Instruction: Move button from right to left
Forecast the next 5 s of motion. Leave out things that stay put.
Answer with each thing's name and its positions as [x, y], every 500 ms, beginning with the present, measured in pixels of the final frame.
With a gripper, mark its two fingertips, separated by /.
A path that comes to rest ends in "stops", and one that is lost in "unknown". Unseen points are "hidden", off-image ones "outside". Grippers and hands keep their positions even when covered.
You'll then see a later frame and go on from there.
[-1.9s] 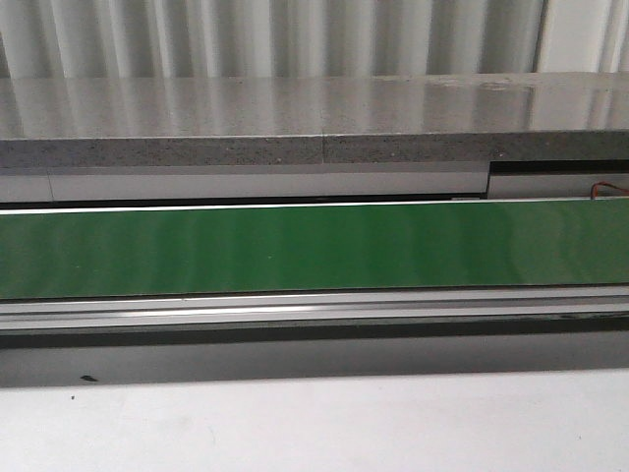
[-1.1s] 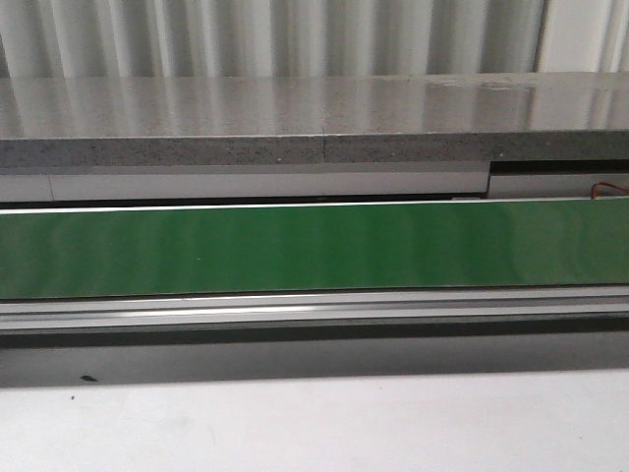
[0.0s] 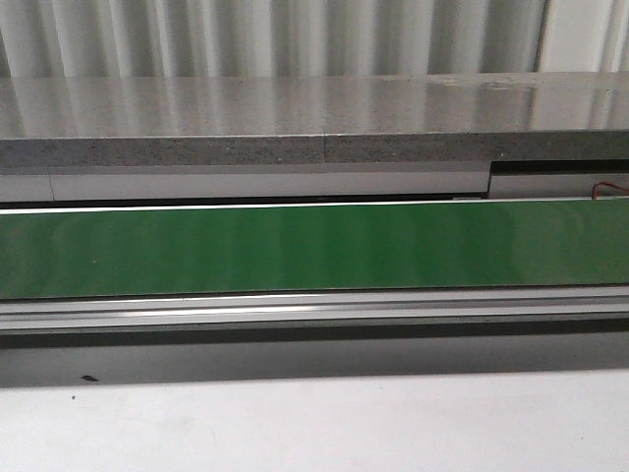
yellow-capped push button: hidden hidden hidden hidden hidden hidden hidden hidden hidden [602, 212] [578, 214]

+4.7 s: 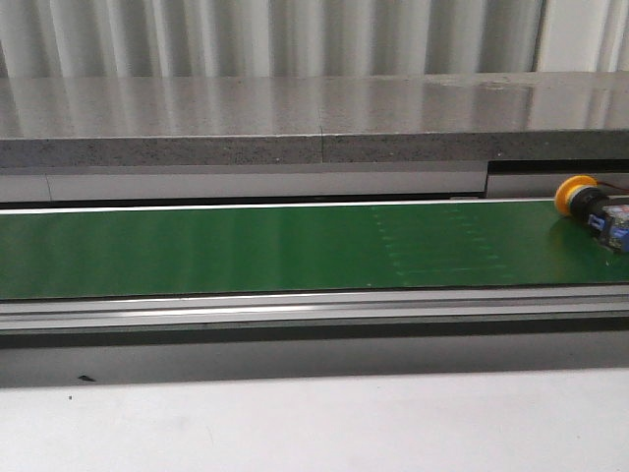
yellow-capped push button: [602, 212] [562, 215] [521, 217] [479, 218] [436, 219] [396, 220] [356, 220] [311, 222] [268, 223] [231, 202] [193, 182]
robot's left gripper: outside outside outside outside outside outside outside [131, 201]/[219, 163] [204, 234]/[291, 214] [197, 281]/[279, 270] [204, 266]/[246, 263]

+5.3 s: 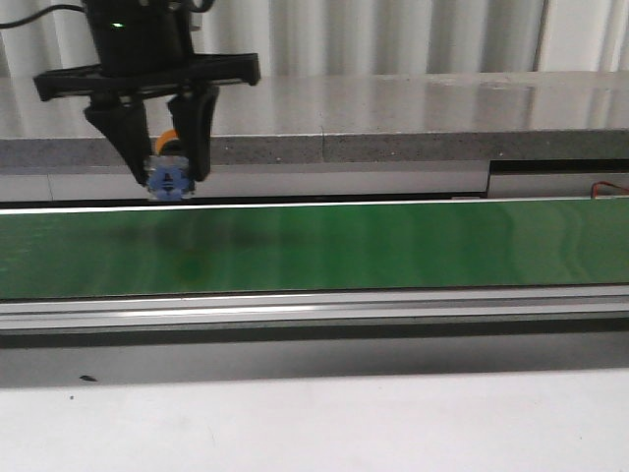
robot's left gripper: [160, 216]/[200, 214] outside outside outside outside outside outside outside outside stops

